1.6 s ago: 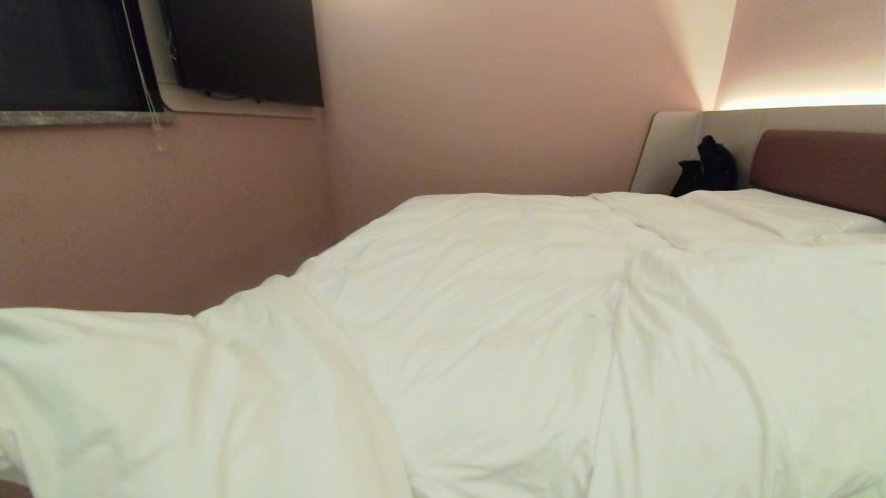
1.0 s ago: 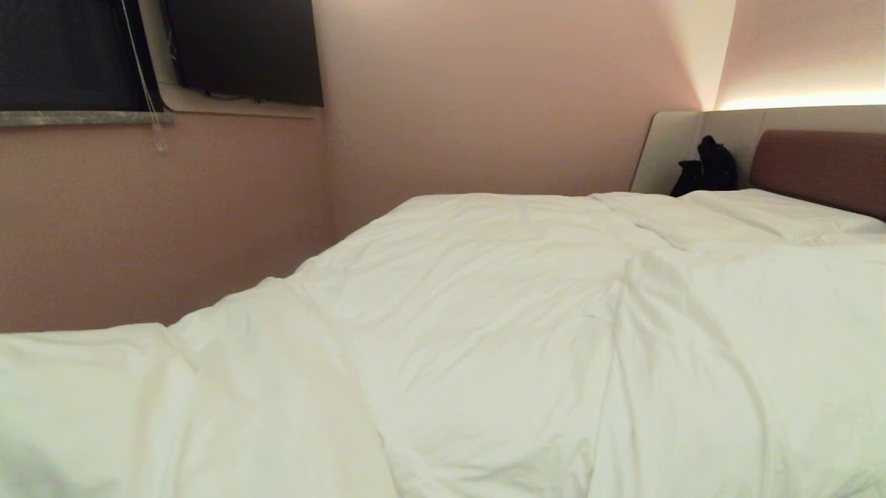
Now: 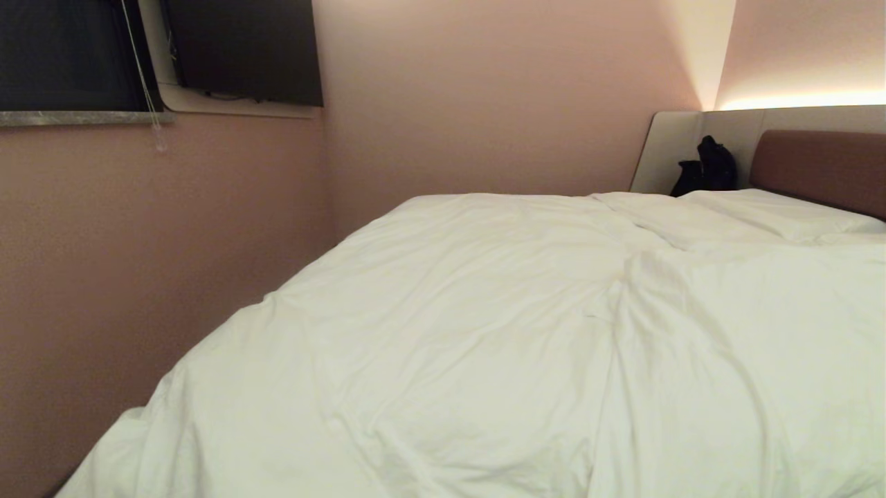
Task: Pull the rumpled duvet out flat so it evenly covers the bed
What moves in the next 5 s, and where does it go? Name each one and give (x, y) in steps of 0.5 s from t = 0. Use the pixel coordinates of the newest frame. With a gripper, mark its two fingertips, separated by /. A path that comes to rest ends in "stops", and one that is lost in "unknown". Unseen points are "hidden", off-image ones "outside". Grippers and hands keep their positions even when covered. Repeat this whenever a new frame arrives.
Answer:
robot's left gripper: outside outside outside/(0, 349) outside outside outside outside outside outside outside outside

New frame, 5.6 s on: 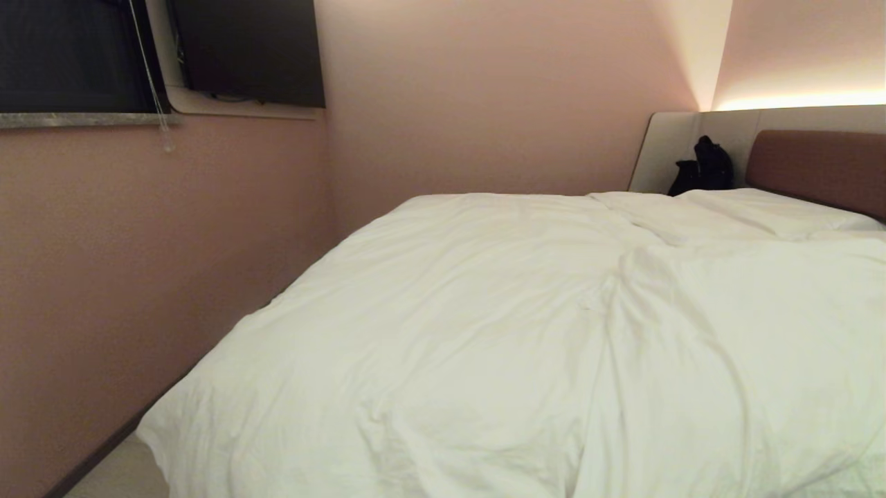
white duvet: (541, 354) (526, 344) (516, 340) (480, 340) (439, 339) (401, 338) (377, 338) (368, 338) stops

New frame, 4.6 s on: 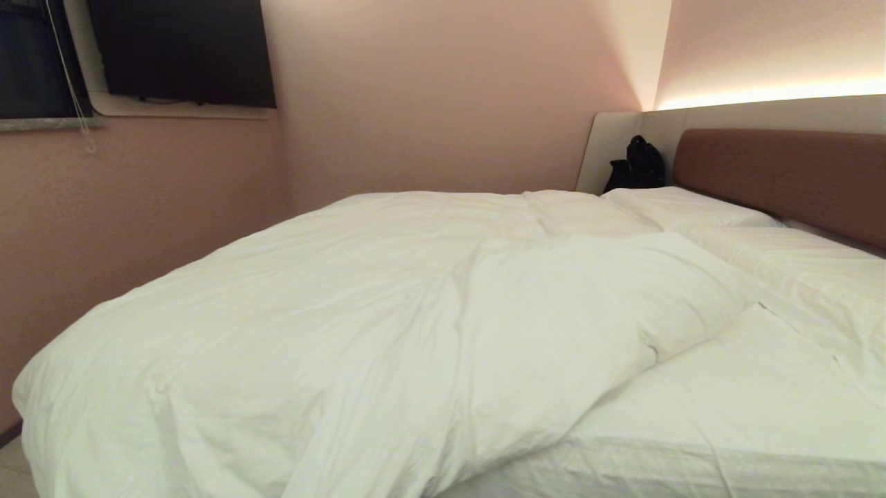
robot's right gripper: outside (821, 215)/(821, 215) (627, 202)/(627, 202) (592, 255)/(592, 255) (563, 266)/(590, 262) (545, 288)/(583, 276) (537, 317)/(577, 303) (535, 337)/(574, 323) (545, 339)/(568, 331) (559, 328)/(562, 327) (567, 300)/(568, 300)

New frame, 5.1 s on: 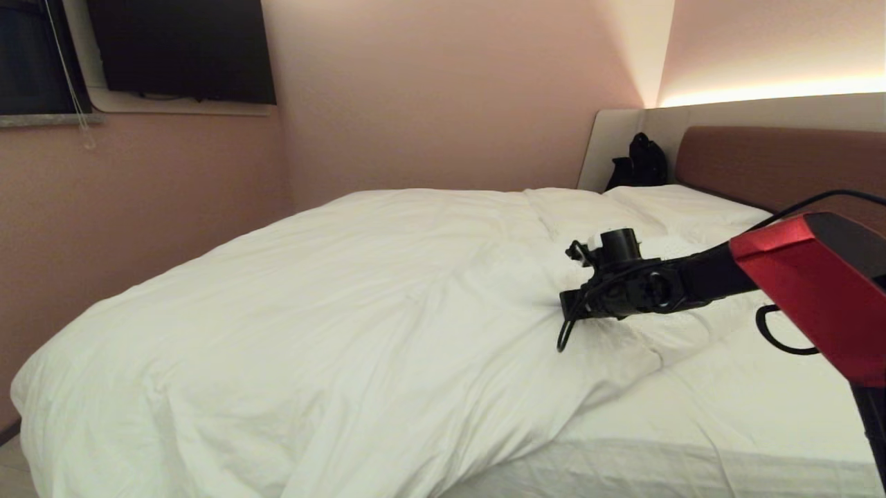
robot's right gripper: (570, 294)/(571, 294) (604, 282)/(604, 282) (641, 306)/(641, 306) (615, 259)/(640, 257) (576, 253)/(617, 251) (559, 280)/(603, 278) (548, 284)/(596, 281) (528, 293)/(577, 286) (523, 316)/(568, 309) (528, 334)/(572, 327) (538, 336)/(564, 331)

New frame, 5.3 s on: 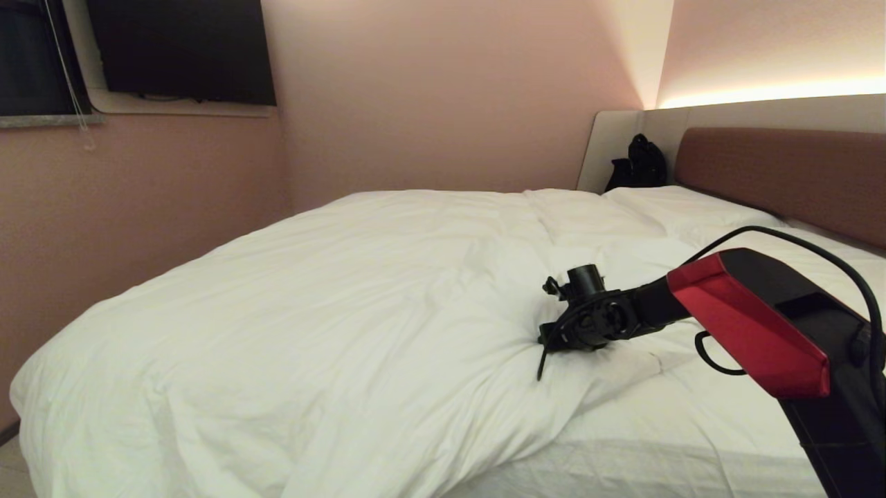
robot's right gripper: (543, 334)/(559, 332) (554, 325)/(554, 325) (569, 318)/(569, 318) (599, 326)/(599, 326) (631, 365)/(631, 364) (618, 373)/(649, 367) (613, 324)/(662, 316) (620, 235)/(652, 233) (595, 213)/(596, 213) (567, 241)/(568, 241) (549, 262)/(564, 263)

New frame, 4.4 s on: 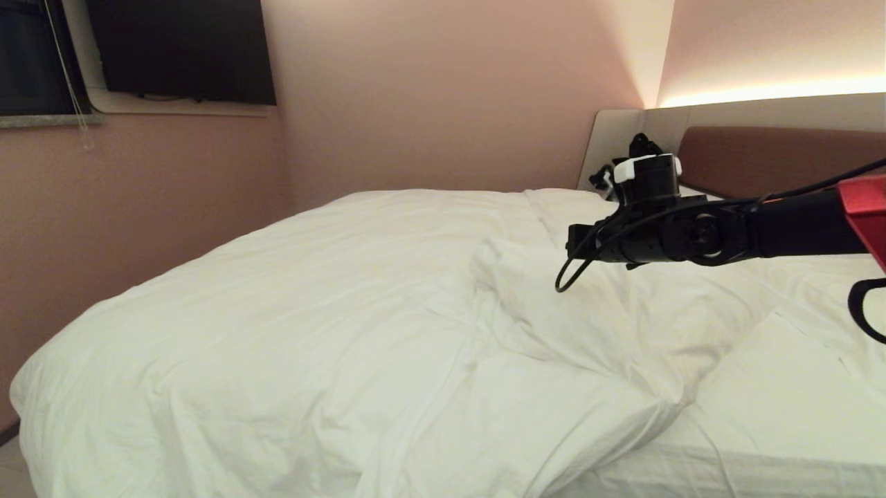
white duvet: (386, 344) (386, 344) (386, 344) (386, 344) (387, 345) (389, 346) (394, 347) (398, 349) (408, 352) (419, 355) (420, 356)
robot's right gripper: (570, 233)/(570, 233) (554, 260)/(562, 261) (532, 265)/(566, 266) (516, 277)/(559, 276) (521, 306)/(565, 300) (536, 311)/(567, 307) (558, 296)/(559, 296) (580, 289)/(581, 289) (640, 322)/(641, 322) (709, 365)/(711, 365) (707, 388)/(755, 384)

